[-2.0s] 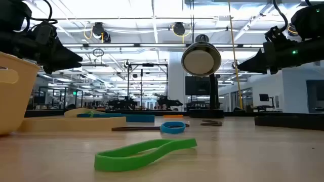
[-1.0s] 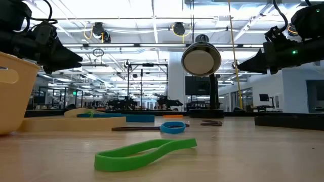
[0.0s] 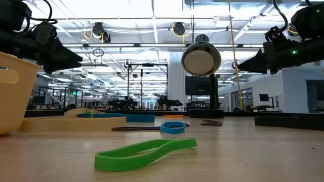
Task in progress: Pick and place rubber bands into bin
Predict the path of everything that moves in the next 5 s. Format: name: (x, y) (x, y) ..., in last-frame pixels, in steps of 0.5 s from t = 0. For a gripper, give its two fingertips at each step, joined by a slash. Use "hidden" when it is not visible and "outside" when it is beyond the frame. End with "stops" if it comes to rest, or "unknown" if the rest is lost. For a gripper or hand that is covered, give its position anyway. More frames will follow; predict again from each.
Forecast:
tan rubber band: (84, 113) (84, 113) (84, 113) (84, 113) (84, 113) (84, 113) (84, 113) (86, 110) (89, 101) (92, 95) hidden
robot's left gripper: (81, 66)/(82, 60) (82, 66)/(82, 60) (81, 66)/(82, 60) (83, 66)/(84, 60) (86, 81)/(92, 79) (86, 104)/(95, 104) (80, 116)/(90, 117) (83, 117)/(86, 118) (85, 116)/(86, 116) (100, 66)/(100, 65) outside

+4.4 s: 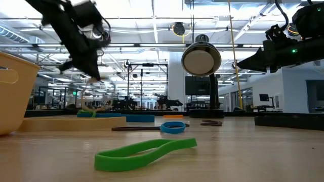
robot's left gripper: (99, 78)/(100, 77) (100, 3)/(100, 2) outside outside outside outside outside outside (75, 27)/(70, 3) (90, 79)/(87, 70) (86, 114)/(80, 113)

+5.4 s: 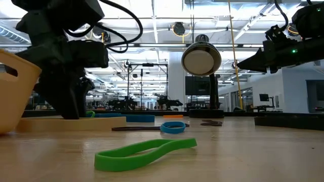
large tan rubber band: (71, 124) (77, 117) (82, 109) (91, 80) (84, 28) (47, 13) (20, 29) hidden hidden hidden hidden
robot's left gripper: (84, 126)/(76, 126) (82, 126)/(81, 126) (89, 112)/(89, 112) (104, 58)/(104, 58) (85, 1)/(85, 1) outside outside outside outside outside outside

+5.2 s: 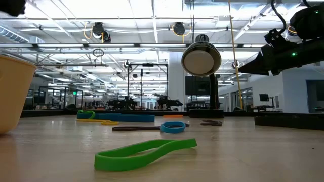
yellow rubber band: (98, 122) (98, 122) (98, 122) (98, 122) (98, 122) (98, 122) (98, 122) (98, 122) (98, 122) (101, 113) (105, 102)
robot's left gripper: outside outside outside (100, 44)/(100, 37) (101, 78)/(97, 79) (101, 99)/(95, 101) (97, 111)/(89, 113) (95, 120)/(86, 122) (90, 123)/(85, 124) (88, 123)/(87, 124) (97, 92)/(97, 92)

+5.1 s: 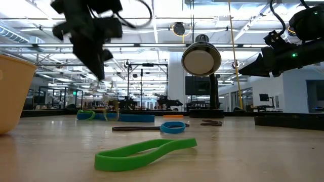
yellow rubber band: (106, 100) (108, 9) hidden hidden hidden hidden hidden hidden hidden hidden hidden
robot's left gripper: (102, 77)/(102, 77) outside outside outside outside outside outside outside outside (75, 58)/(77, 50) (99, 76)/(93, 75)

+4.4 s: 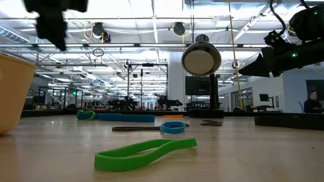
thin green rubber band: (86, 115) (86, 115) (86, 115) (86, 115) (86, 115) (87, 115) (76, 114) (67, 95) (60, 62) hidden hidden
robot's left gripper: (68, 52)/(68, 41) (94, 73)/(89, 73) (102, 95)/(94, 95) (96, 112)/(86, 113) (97, 113)/(86, 113) (94, 119)/(85, 119) (85, 119)/(85, 119) (56, 110)/(56, 109) (63, 63)/(63, 63) outside outside

